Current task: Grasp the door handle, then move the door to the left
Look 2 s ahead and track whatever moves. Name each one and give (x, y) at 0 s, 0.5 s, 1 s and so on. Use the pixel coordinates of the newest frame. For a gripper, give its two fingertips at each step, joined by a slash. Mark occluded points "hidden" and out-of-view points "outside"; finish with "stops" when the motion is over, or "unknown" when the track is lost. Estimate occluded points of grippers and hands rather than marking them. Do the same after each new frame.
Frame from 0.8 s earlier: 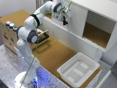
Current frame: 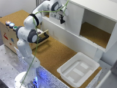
white sliding cabinet door: (65, 14) (64, 13) (62, 12) (60, 12) (59, 11)
gripper: (63, 16)/(61, 16) (61, 15)/(59, 15) (59, 14)/(57, 14) (57, 13)/(55, 13) (56, 13)/(54, 12)

